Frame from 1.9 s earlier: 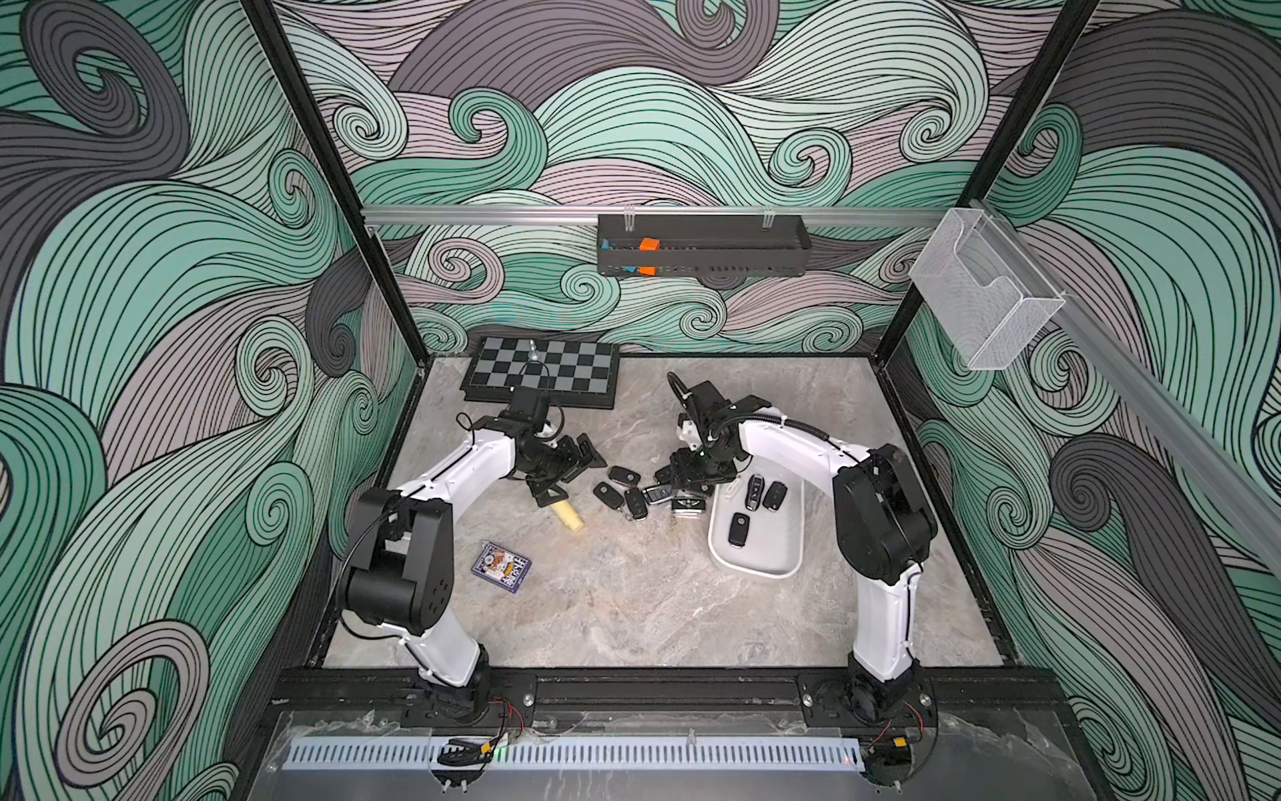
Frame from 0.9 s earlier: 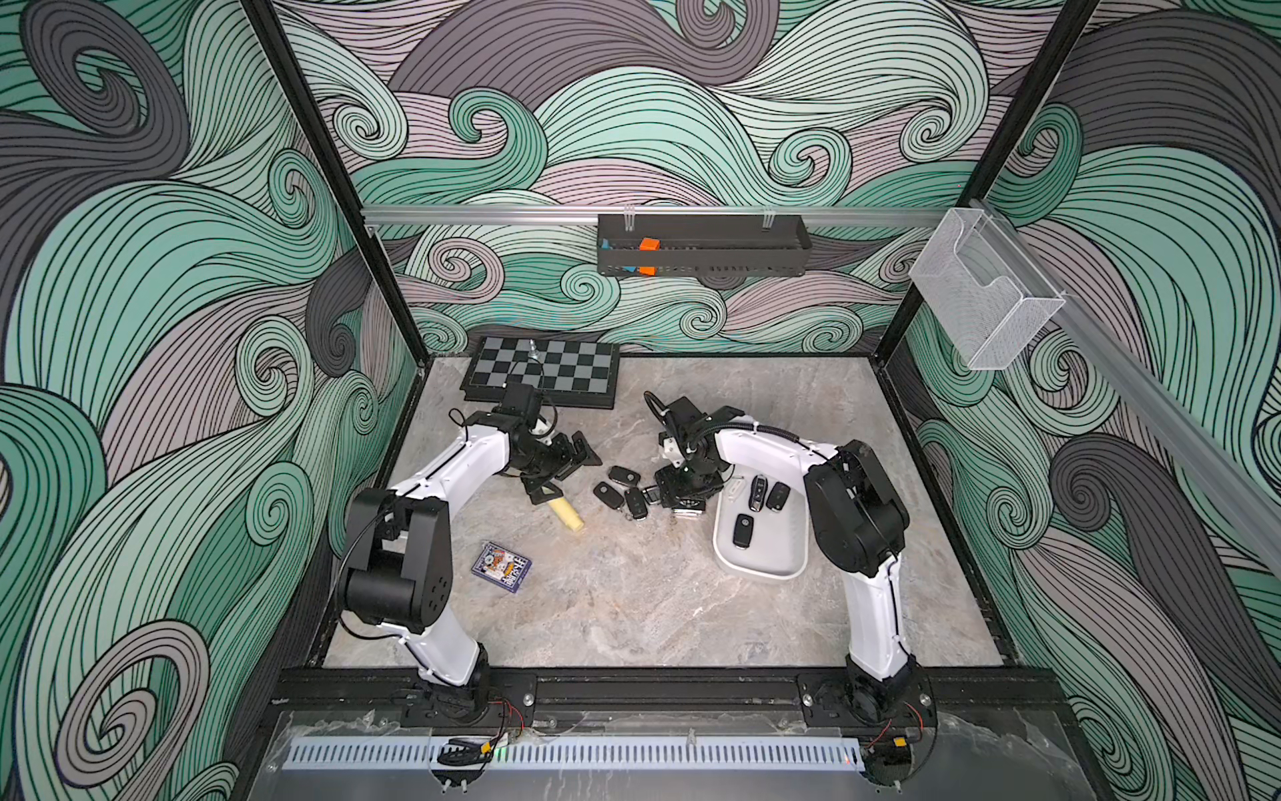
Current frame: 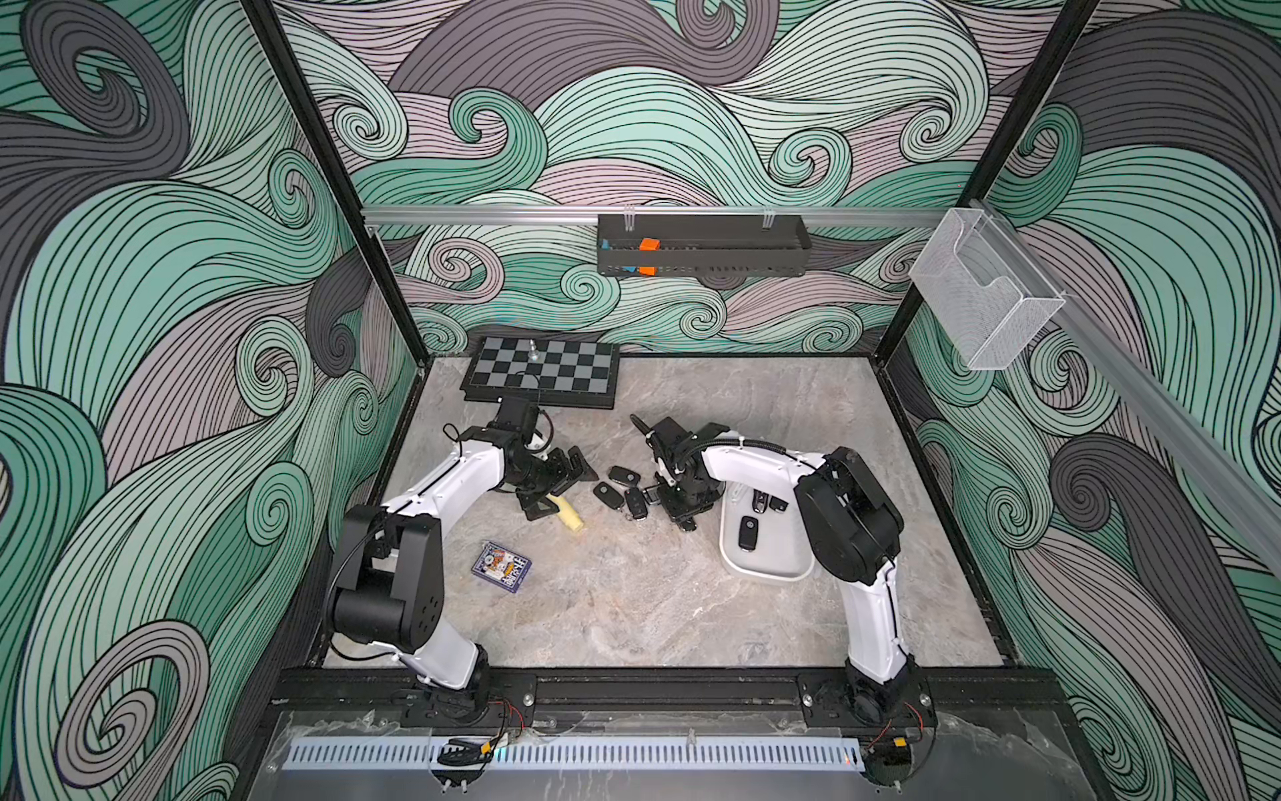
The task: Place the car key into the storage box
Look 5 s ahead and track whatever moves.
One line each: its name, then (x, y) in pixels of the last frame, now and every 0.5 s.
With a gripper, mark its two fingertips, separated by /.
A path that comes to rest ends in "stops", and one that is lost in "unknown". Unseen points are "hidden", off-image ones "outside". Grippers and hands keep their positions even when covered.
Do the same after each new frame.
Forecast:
black car key with chrome trim: (685, 507) (705, 508) (735, 513) (764, 528) (768, 535) stops
robot's left gripper: (559, 508)/(596, 478) (561, 505)/(597, 476) (570, 508)/(604, 478) (568, 510)/(605, 481) (565, 509)/(602, 481) (565, 505)/(603, 478) (561, 503)/(598, 475) (535, 503)/(571, 471) stops
robot's right gripper: (674, 519)/(688, 513) (672, 497)/(688, 493) (723, 509)/(740, 507) (755, 528)/(772, 527) (760, 535)/(776, 534) (748, 527)/(777, 526) (706, 465)/(737, 461) (679, 475)/(707, 468) (677, 487)/(704, 479) (681, 489)/(706, 482) (686, 496)/(711, 488)

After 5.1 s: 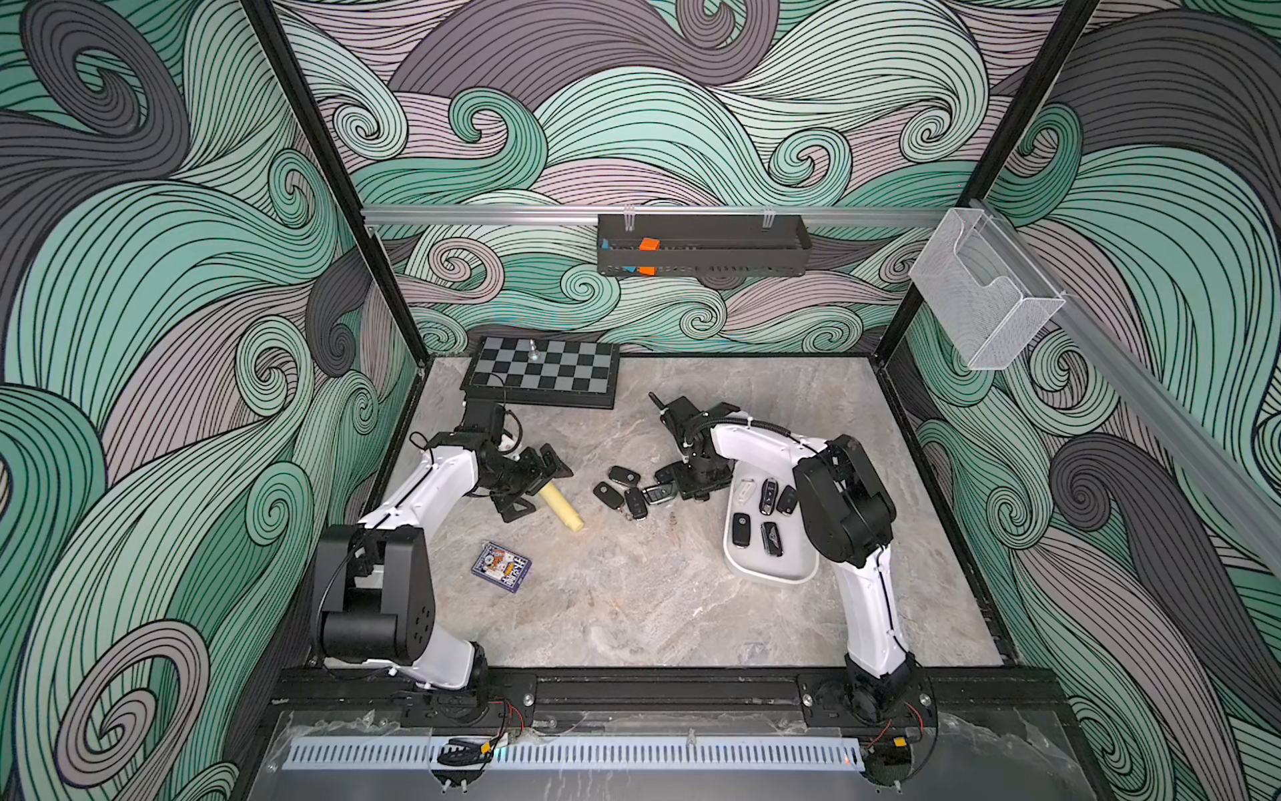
black car key: (696, 487) (691, 483) (707, 469) (771, 507) (787, 529) stops
robot's left gripper: (535, 507)/(570, 474) (536, 507)/(571, 474) (549, 502)/(580, 468) (581, 497)/(615, 468) (585, 500)/(620, 474) (584, 503)/(620, 477) (583, 502)/(619, 475) (581, 501)/(618, 476) (579, 490)/(618, 468) (603, 478)/(640, 458) (607, 474)/(639, 452)
robot's right gripper: (686, 496)/(709, 489) (681, 490)/(695, 487) (695, 469)/(711, 467) (750, 510)/(766, 509) (777, 535)/(794, 532) (786, 546)/(802, 542) (773, 545)/(796, 539) (762, 512)/(813, 511) (740, 492)/(789, 495) (726, 513)/(769, 516) (722, 509)/(763, 510)

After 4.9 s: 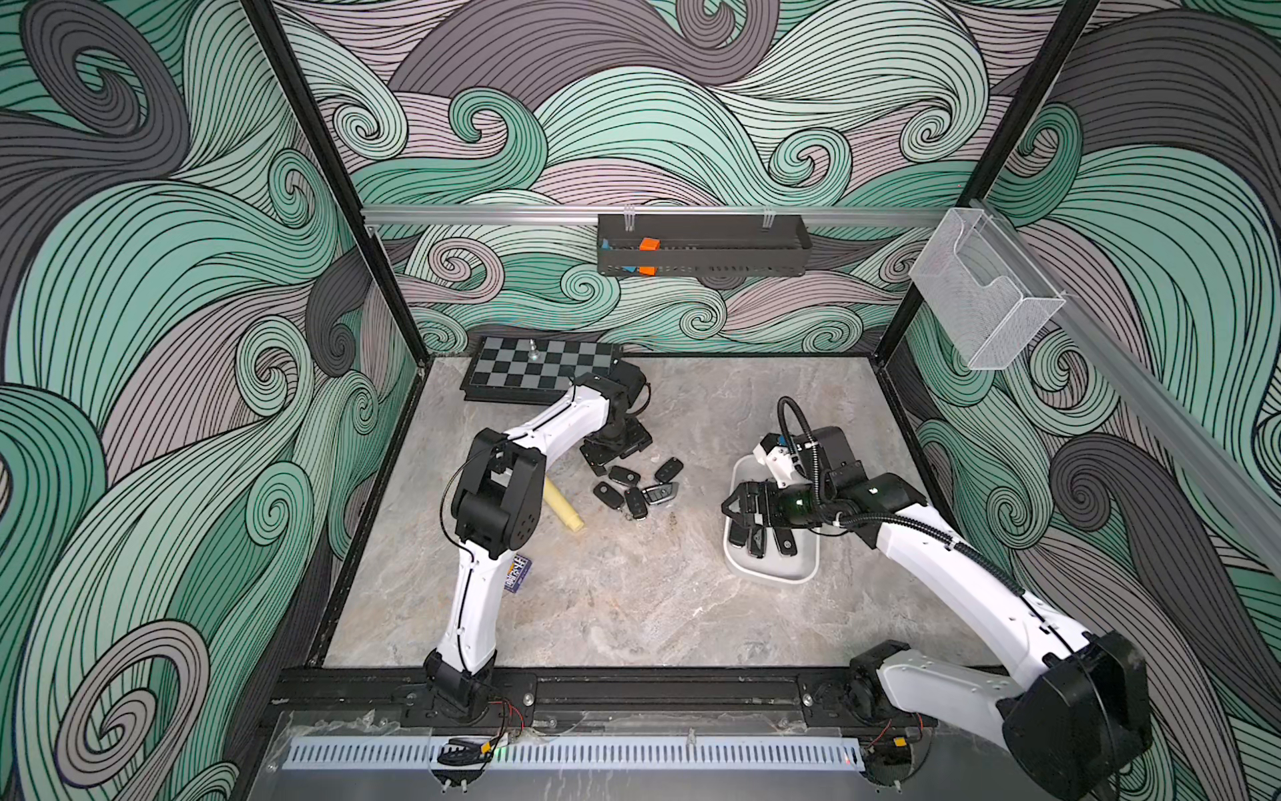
white storage box: (773, 519) (773, 519) (773, 519) (773, 519) (773, 519) (773, 519) (769, 517) (751, 515) stops
black car key: (739, 529) (739, 529) (739, 529) (739, 529) (739, 529) (739, 529) (737, 527) (719, 527) stops
black car key with silver buttons: hidden hidden hidden hidden (769, 497) (769, 497) (767, 495) (745, 493) (738, 491) (737, 491) hidden
black car key: hidden hidden hidden hidden hidden (789, 499) (787, 499) (765, 495) stops
black car key with chrome trim: (757, 541) (757, 541) (757, 541) (757, 541) (757, 541) (757, 541) (755, 539) (737, 537) stops
black car key: (785, 539) (785, 539) (785, 539) (785, 539) (785, 539) (785, 539) (781, 537) (763, 533) stops
black car key: (624, 475) (624, 475) (624, 475) (624, 474) (631, 455) (640, 467) (631, 477) (638, 475) (687, 486) (709, 508) (716, 524)
robot's left gripper: (606, 472)/(639, 450) (613, 480)/(637, 464) (620, 484)/(636, 472) (620, 483)/(633, 475) (632, 458)/(646, 450) (654, 470)/(670, 463) (647, 480)/(663, 474) (656, 482)/(672, 476) (700, 489)/(717, 486) (714, 517)/(731, 518) (711, 524)/(729, 527)
robot's right gripper: (723, 508)/(763, 510) (721, 510)/(762, 511) (723, 510)/(765, 510) (730, 505)/(772, 506) (761, 499)/(807, 508) (793, 515)/(829, 524) (807, 527)/(812, 528) (788, 521)/(790, 522) (765, 492)/(809, 505) (778, 517)/(821, 535) (776, 525)/(817, 543)

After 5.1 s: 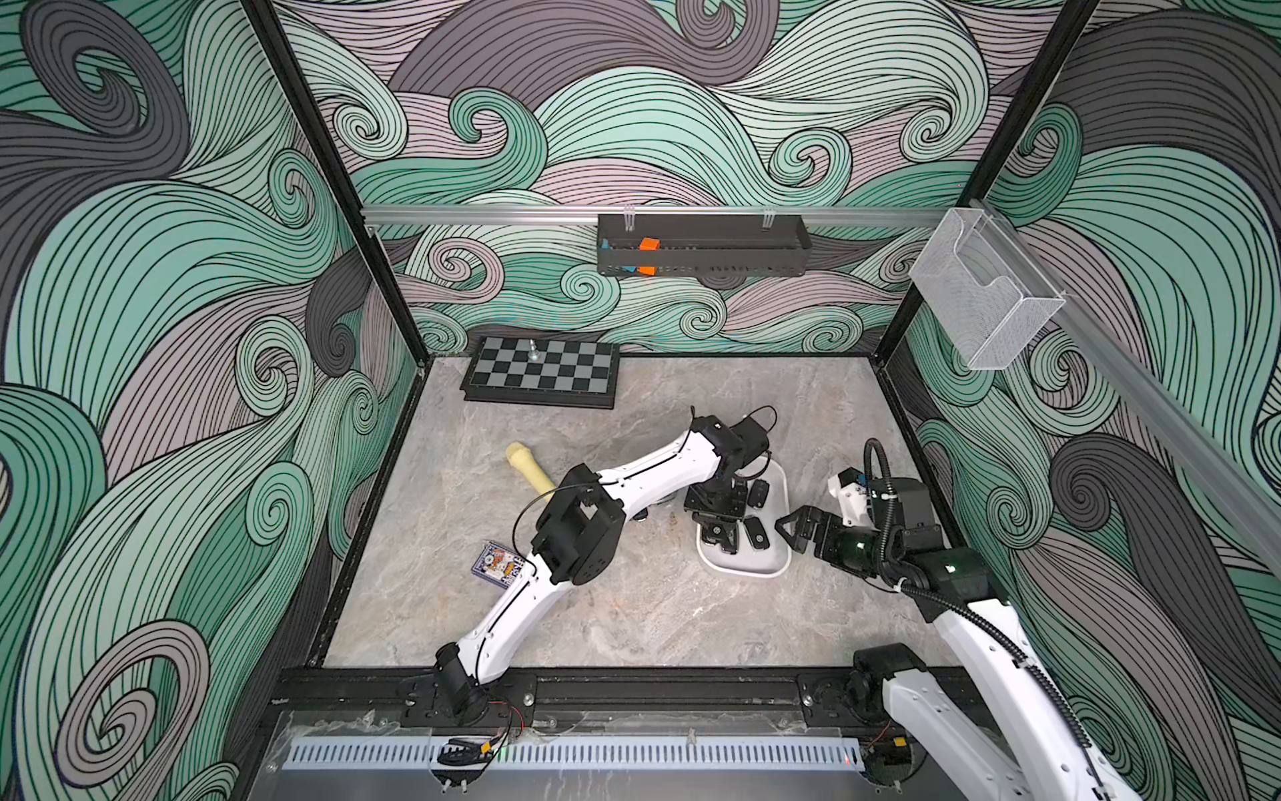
black car key: (717, 527) (717, 537) (717, 545) stops
robot's left gripper: (712, 527)/(729, 531) (710, 527)/(737, 531) (681, 506)/(724, 506) (588, 495)/(636, 478) (550, 505)/(592, 479) (544, 499)/(581, 470) (543, 497)/(579, 468) (541, 496)/(578, 467) (539, 496)/(576, 466) (539, 496)/(575, 466) (547, 507)/(581, 475)
robot's right gripper: (776, 525)/(816, 543) (777, 522)/(817, 540) (770, 495)/(810, 512) (695, 476)/(740, 482) (642, 470)/(683, 471) (644, 470)/(676, 473) (648, 467)/(678, 469) (649, 474)/(679, 476) (654, 470)/(673, 472) (648, 457)/(663, 459) (654, 443)/(669, 443)

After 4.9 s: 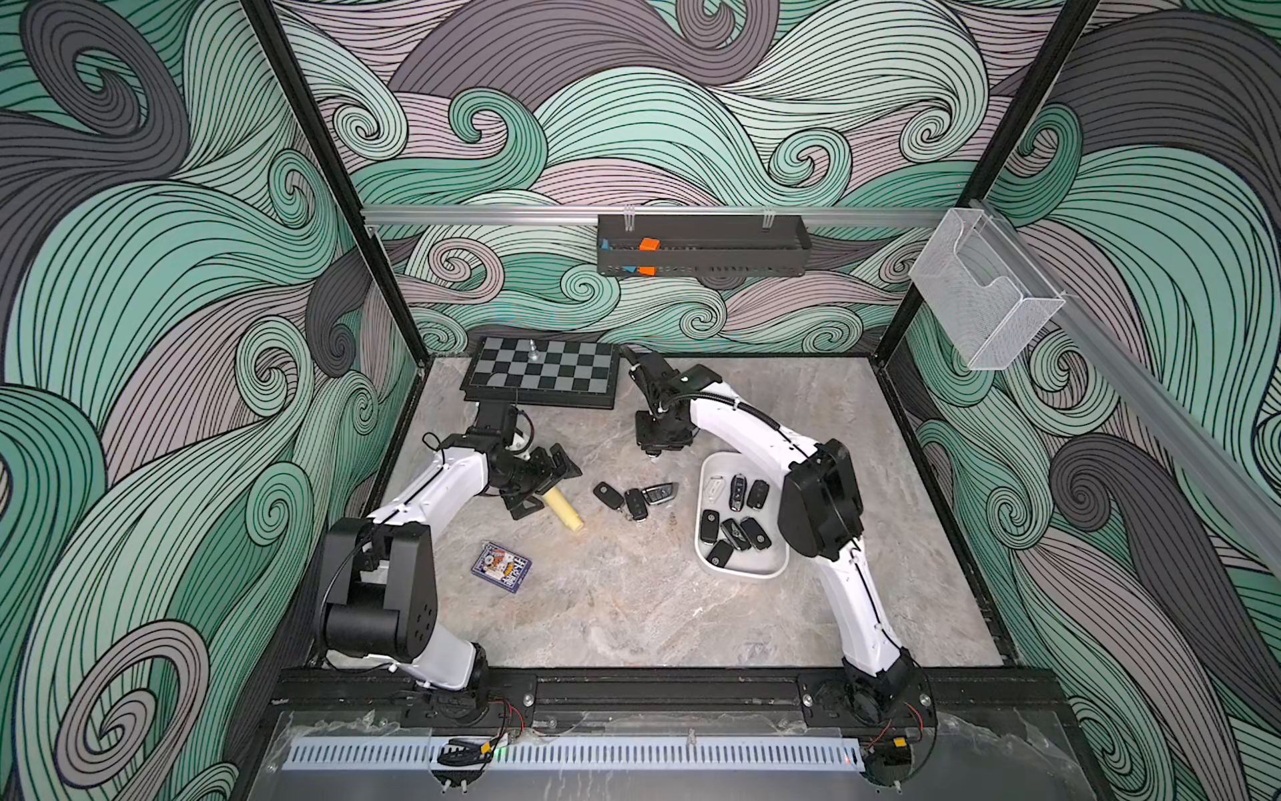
black car key: (659, 443) (711, 471) (731, 489) (728, 496) stops
robot's left gripper: (544, 504)/(579, 473) (558, 509)/(590, 477) (570, 515)/(603, 484) (562, 503)/(597, 476) (560, 502)/(595, 475) (553, 507)/(590, 481) (536, 519)/(574, 490) (529, 515)/(566, 485) (524, 514)/(560, 483) (523, 514)/(559, 482) (536, 516)/(567, 481)
robot's right gripper: (646, 444)/(662, 444) (697, 468)/(714, 468) (725, 493)/(741, 495) (712, 494)/(729, 497) (708, 480)/(734, 484) (675, 490)/(703, 491) (633, 508)/(660, 506) (629, 517)/(654, 513) (626, 512)/(648, 506) (632, 509)/(647, 504) (623, 487)/(639, 483)

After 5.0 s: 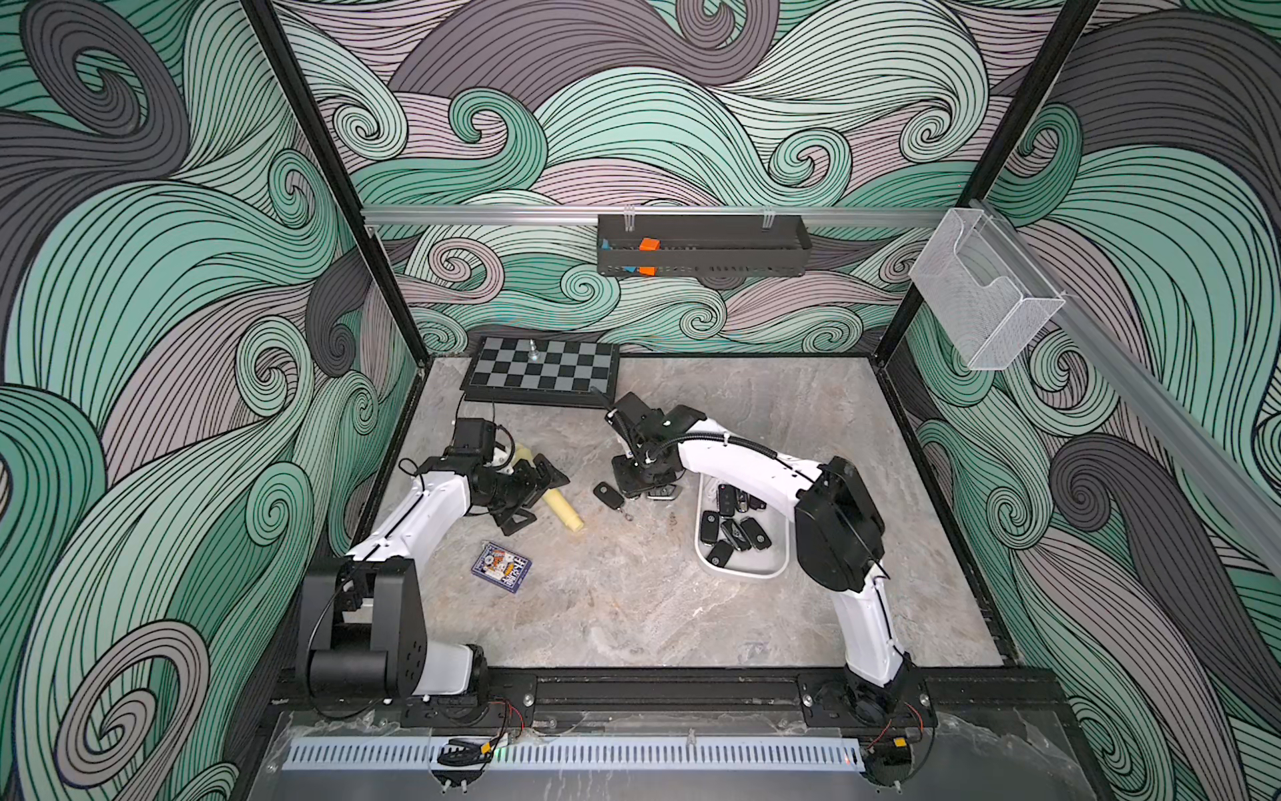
black car key: (633, 483) (683, 487) (741, 497) stops
black car key with blade: (608, 495) (608, 495) (608, 495) (608, 495) (608, 495) (608, 495) (608, 495) (608, 495) (608, 495) (608, 495) (640, 485)
robot's left gripper: (536, 516)/(567, 481) (549, 518)/(577, 481) (564, 515)/(594, 482) (553, 509)/(587, 478) (552, 504)/(588, 477) (573, 501)/(613, 482) (591, 500)/(629, 488) (594, 506)/(625, 495) (602, 502)/(620, 496) (603, 501)/(619, 497) (635, 487)/(651, 482)
robot's right gripper: (623, 487)/(639, 483) (672, 487)/(689, 485) (733, 501)/(750, 501) (736, 504)/(752, 505) (727, 492)/(756, 495) (708, 481)/(753, 487) (706, 503)/(747, 508) (700, 499)/(738, 501) (701, 500)/(739, 500) (708, 496)/(747, 499) (734, 492)/(776, 500)

